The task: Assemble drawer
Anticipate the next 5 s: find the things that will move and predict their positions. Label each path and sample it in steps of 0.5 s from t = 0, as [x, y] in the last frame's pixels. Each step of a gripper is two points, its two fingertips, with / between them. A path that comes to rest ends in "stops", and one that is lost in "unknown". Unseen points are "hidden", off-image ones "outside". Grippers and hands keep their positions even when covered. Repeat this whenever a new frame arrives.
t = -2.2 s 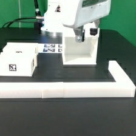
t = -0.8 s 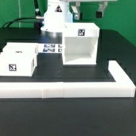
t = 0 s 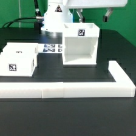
white drawer housing: [81, 44] [81, 44] [81, 44] [81, 44] [79, 44] [79, 48] [78, 55] [78, 58] [79, 56] [85, 55] [90, 54]
gripper: [85, 22]/[104, 21] [85, 24]/[104, 23] [84, 31]/[102, 30] [91, 31]/[96, 31] [93, 31]/[94, 31] [93, 34]/[94, 34] [94, 41]/[96, 41] [95, 42]/[96, 42] [102, 42]/[104, 42] [103, 42]/[105, 42] [105, 41]/[106, 41]

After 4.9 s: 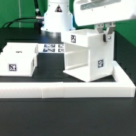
white drawer housing: [88, 54] [93, 56] [97, 59] [100, 61] [103, 62] stops
gripper: [105, 41]/[107, 41] [103, 44]/[103, 44] [109, 50]/[110, 50] [115, 54]/[116, 54] [114, 52]/[118, 54] [112, 51]/[122, 53] [102, 33]/[119, 31] [90, 34]/[114, 33] [82, 33]/[109, 32] [53, 31]/[78, 29] [34, 36]/[59, 34]

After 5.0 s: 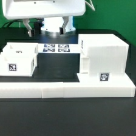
white drawer tray with knob: [16, 64] [16, 64] [16, 64] [16, 64] [16, 64] [16, 63] [18, 62] [25, 58] [29, 59] [38, 64] [44, 65]
gripper: [34, 36]/[59, 34] [28, 38]/[52, 37] [21, 54]/[44, 54] [21, 65]/[43, 66] [23, 66]/[40, 66] [31, 66]/[33, 66] [31, 66]/[33, 66] [42, 60]/[43, 59] [42, 59]/[43, 59] [48, 62]/[49, 62] [46, 62]/[47, 62]

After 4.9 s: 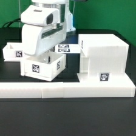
white drawer tray with knob: [43, 65] [48, 67] [52, 69] [56, 71] [59, 73] [60, 73] [63, 73] [66, 74] [68, 74] [72, 75] [71, 75]
gripper: [46, 62]/[47, 62] [46, 64]/[46, 63] [45, 65]/[45, 64] [50, 67]/[50, 66] [53, 68]/[53, 68] [54, 69]/[54, 69] [57, 69]/[57, 69] [60, 70]/[60, 69] [62, 70]/[62, 70] [65, 71]/[65, 70] [64, 70]/[64, 70]

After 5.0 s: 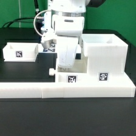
gripper: [64, 70]/[64, 70] [65, 71]/[65, 71] [64, 72]/[64, 71] [63, 72]/[63, 71] [66, 72]/[66, 71] [66, 72]/[66, 71] [67, 70]/[67, 63] [56, 60]/[56, 51] [46, 59]/[46, 50] [40, 69]/[39, 59] [41, 72]/[39, 61]

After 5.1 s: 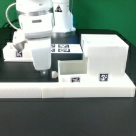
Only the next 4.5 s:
white drawer tray with knob: [74, 76] [79, 75] stops
gripper: [42, 73]/[41, 62] [53, 75]/[53, 63] [53, 75]/[54, 63] [53, 76]/[52, 63] [52, 77]/[51, 64] [59, 76]/[58, 63] [59, 76]/[61, 63] [58, 77]/[59, 63] [60, 74]/[61, 61] [59, 74]/[62, 61]

